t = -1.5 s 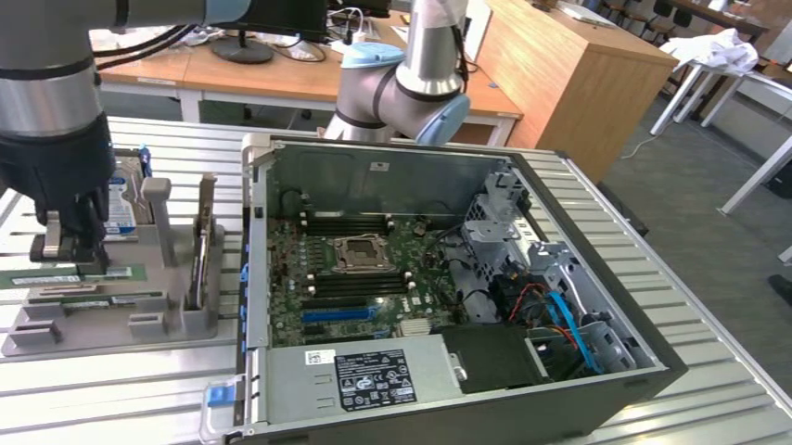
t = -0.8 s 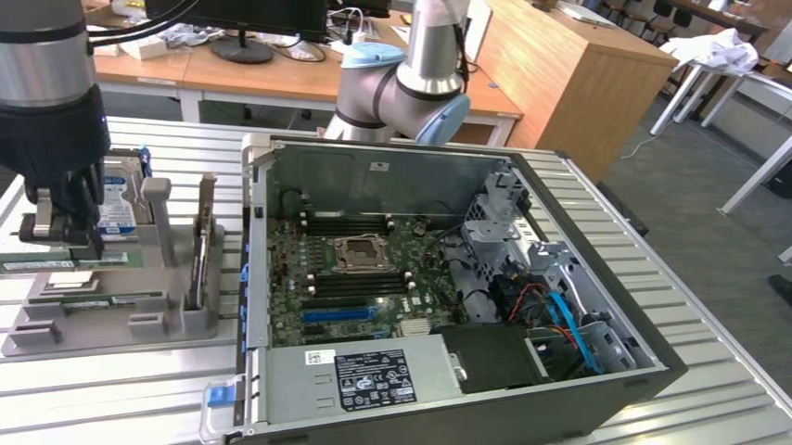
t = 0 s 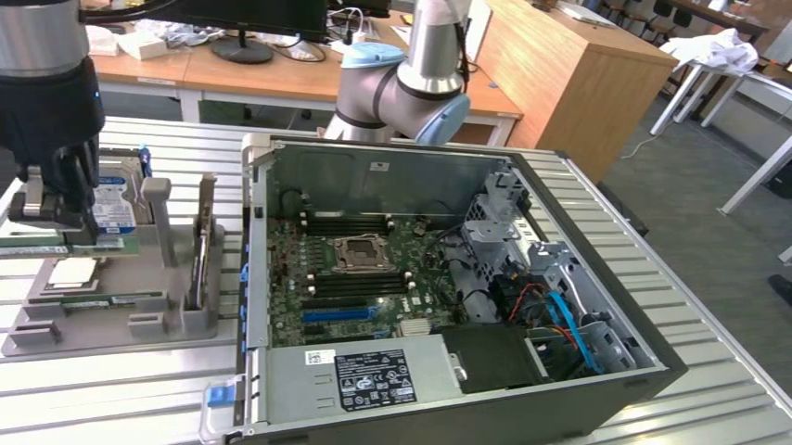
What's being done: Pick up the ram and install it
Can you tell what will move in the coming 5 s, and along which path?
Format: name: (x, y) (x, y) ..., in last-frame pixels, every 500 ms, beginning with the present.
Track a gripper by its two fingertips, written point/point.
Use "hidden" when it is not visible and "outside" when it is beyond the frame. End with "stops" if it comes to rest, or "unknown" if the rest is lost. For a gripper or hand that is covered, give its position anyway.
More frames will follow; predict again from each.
green RAM stick: (58, 244) (56, 238) (54, 232) (53, 226) (50, 219) (47, 211) (43, 203) (43, 202) (44, 201) (47, 201) (57, 202)
black robot gripper: (80, 244)/(83, 236) (78, 237)/(80, 230) (75, 230)/(78, 223) (73, 224)/(75, 216) (70, 216)/(72, 209) (66, 208)/(69, 201) (63, 200)/(66, 193) (63, 199)/(66, 192) (65, 199)/(67, 192) (69, 199)/(71, 192) (82, 199)/(84, 192)

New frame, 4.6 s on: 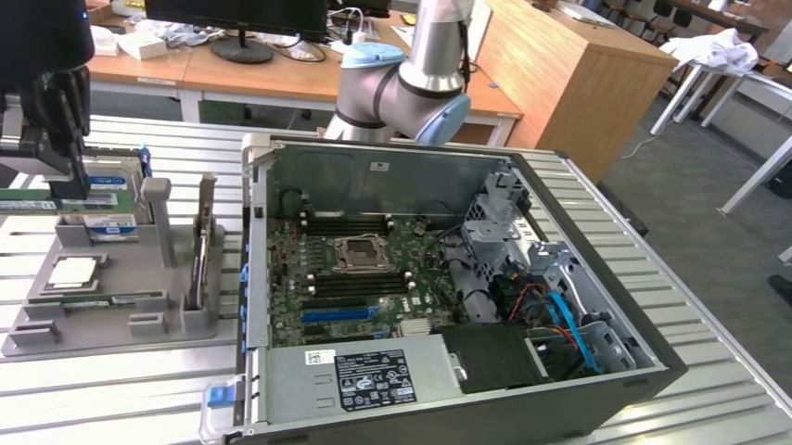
green RAM stick: (47, 201) (60, 202) (73, 202) (86, 202) (100, 203) (118, 203) (136, 203) (155, 204) (172, 204) (189, 204) (205, 205)
black robot gripper: (69, 199)/(72, 192) (85, 199)/(87, 192) (100, 200)/(102, 192) (115, 200)/(117, 193) (131, 200)/(132, 193) (148, 200)/(150, 193) (166, 201)/(167, 193) (183, 201)/(185, 194) (200, 202)/(202, 194) (217, 202)/(218, 195) (234, 202)/(235, 195)

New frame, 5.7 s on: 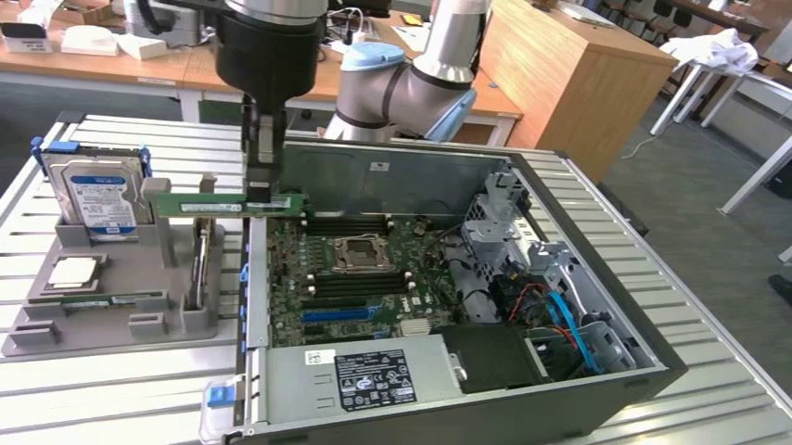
green RAM stick: (229, 205) (247, 205) (265, 205) (279, 205) (294, 206) (308, 206) (322, 206) (335, 207) (346, 207) (357, 207) (368, 208)
black robot gripper: (257, 203)/(259, 195) (275, 203)/(276, 195) (292, 203)/(293, 195) (306, 203)/(307, 196) (321, 203)/(321, 196) (335, 204)/(335, 196) (349, 204)/(350, 196) (362, 204)/(362, 197) (373, 204)/(373, 197) (385, 205)/(385, 197) (396, 205)/(396, 198)

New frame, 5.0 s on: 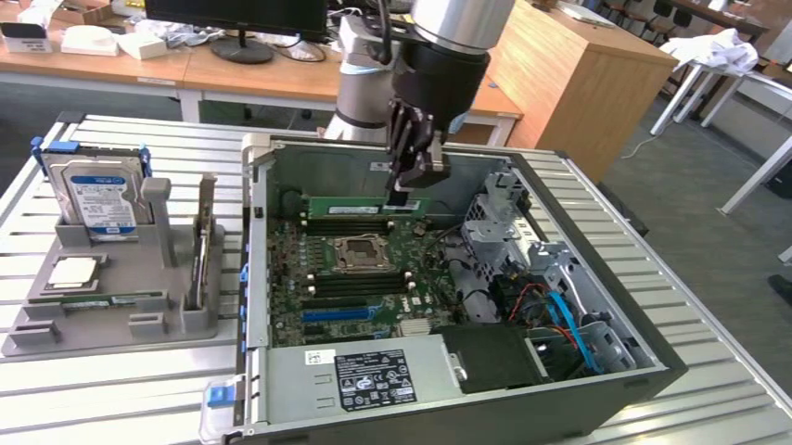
green RAM stick: (368, 208) (376, 208) (383, 208) (389, 207) (388, 205) (386, 203) (385, 200) (384, 197) stops
black robot gripper: (396, 205)/(396, 198) (403, 206)/(403, 198) (410, 206)/(410, 199) (416, 206)/(416, 198) (414, 203)/(414, 196) (413, 200)/(413, 193) (412, 198)/(412, 190) (410, 195)/(410, 188) (409, 192)/(409, 186) stops

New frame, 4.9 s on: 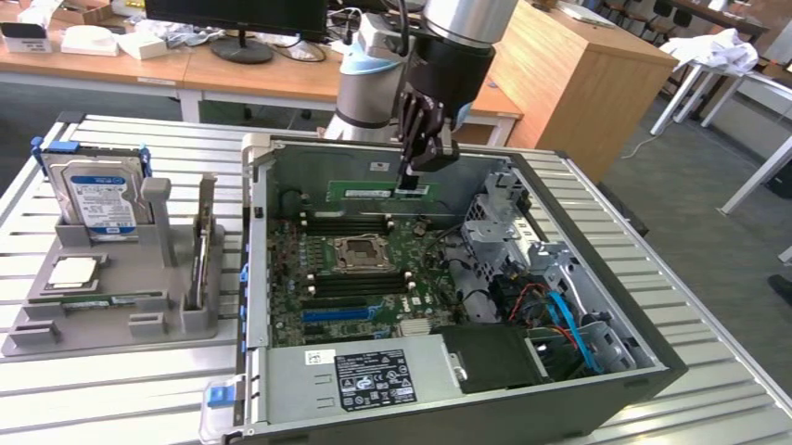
green RAM stick: (382, 192) (382, 193) (381, 196) (380, 200) (379, 204) (379, 207) (378, 210) (377, 213) stops
black robot gripper: (407, 189)/(407, 183) (406, 191)/(406, 185) (405, 194)/(405, 188) (405, 198)/(405, 192) (404, 201)/(404, 195) (403, 205)/(403, 199) (402, 208)/(402, 202) (401, 211)/(401, 204) (400, 213)/(400, 207) stops

